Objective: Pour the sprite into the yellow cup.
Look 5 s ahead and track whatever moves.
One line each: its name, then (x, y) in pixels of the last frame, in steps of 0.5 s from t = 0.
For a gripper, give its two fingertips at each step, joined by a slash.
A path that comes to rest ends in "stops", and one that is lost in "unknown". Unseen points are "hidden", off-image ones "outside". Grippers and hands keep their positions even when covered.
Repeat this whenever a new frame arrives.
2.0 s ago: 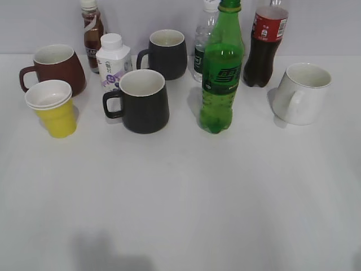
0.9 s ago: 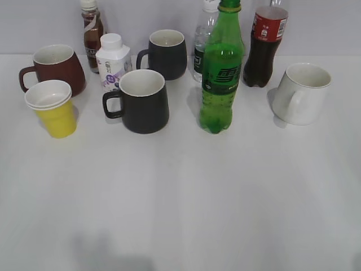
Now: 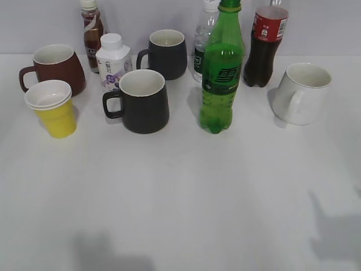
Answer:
yellow paper cup: (53, 107) (53, 107) (53, 107) (53, 107) (53, 107) (53, 103) (54, 97) (73, 117) (94, 132) (111, 142) (134, 135)
green Sprite bottle: (221, 69) (221, 69) (221, 69) (221, 69) (221, 69) (221, 68) (221, 68) (210, 64) (209, 63) (210, 62) (206, 61)
robot's left gripper: outside outside outside/(13, 101) (6, 117)/(41, 122) (34, 114)/(66, 120) (58, 103)/(85, 107) (58, 93)/(78, 97) (78, 119)/(96, 128) (107, 131)/(121, 145) (122, 144)/(133, 162) (152, 135)/(163, 152)
robot's right gripper: outside outside (289, 100)/(326, 88) (257, 90)/(292, 80) (250, 76)/(286, 65) (240, 82)/(273, 71) (211, 98)/(240, 84) (195, 97)/(222, 85) (187, 82)/(213, 72) (188, 80)/(207, 73) (190, 81)/(208, 67)

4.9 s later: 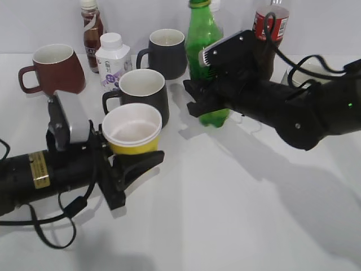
yellow paper cup: (133, 136) (139, 131) (130, 123) (133, 127) (136, 133) (134, 138) (134, 142) (135, 146) (136, 149) stops
green Sprite bottle: (208, 63) (200, 57) (190, 69) (189, 74) (188, 78) (188, 80) stops
robot's left gripper: (149, 137)/(160, 155) (153, 136)/(164, 151) (141, 125)/(154, 138) (143, 126)/(156, 140) (149, 133)/(160, 149) (146, 141)/(157, 158) (145, 143)/(156, 159) (146, 146)/(157, 163) (147, 150)/(157, 167) stops
robot's right gripper: (189, 83)/(207, 71) (194, 76)/(207, 53) (191, 82)/(196, 56) (192, 82)/(194, 56) (193, 81)/(192, 56) stops

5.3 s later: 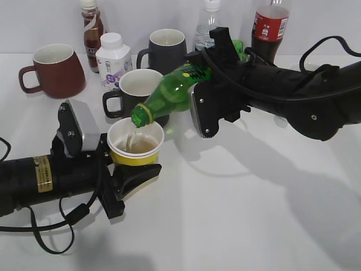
yellow paper cup: (136, 150) (136, 150) (132, 144) (107, 124) (63, 97) (45, 89) (55, 96) (65, 103) stops
green Sprite bottle: (190, 82) (190, 82) (190, 79) (195, 69) (206, 55) (214, 52) (215, 51) (216, 52) (213, 57) (216, 65) (220, 69)
robot's left gripper: (147, 150)/(157, 168) (147, 150)/(157, 168) (147, 150)/(157, 168) (124, 125)/(139, 139) (78, 99)/(96, 106) (50, 94)/(69, 99) (68, 101)/(84, 105) (70, 103)/(93, 110) (54, 116)/(82, 123) (41, 127)/(70, 135) (27, 129)/(57, 134)
robot's right gripper: (195, 81)/(190, 57) (195, 80)/(190, 57) (195, 80)/(191, 56) (190, 81)/(196, 55) (187, 72)/(206, 59) (192, 67)/(212, 60) (194, 65)/(214, 58) (194, 66)/(214, 59) (189, 71)/(209, 64) (191, 83)/(216, 73) (197, 94)/(222, 85)

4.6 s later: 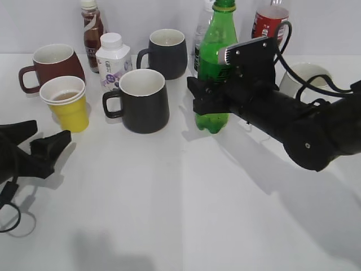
robot's left gripper: (36, 127)/(66, 135) (23, 129)/(53, 134) (6, 161)/(37, 158) outside/(13, 165) outside outside stops
robot's right gripper: (192, 83)/(218, 74) (199, 100)/(225, 91) (215, 118)/(243, 110) (238, 148)/(268, 141) (340, 198)/outside outside stops

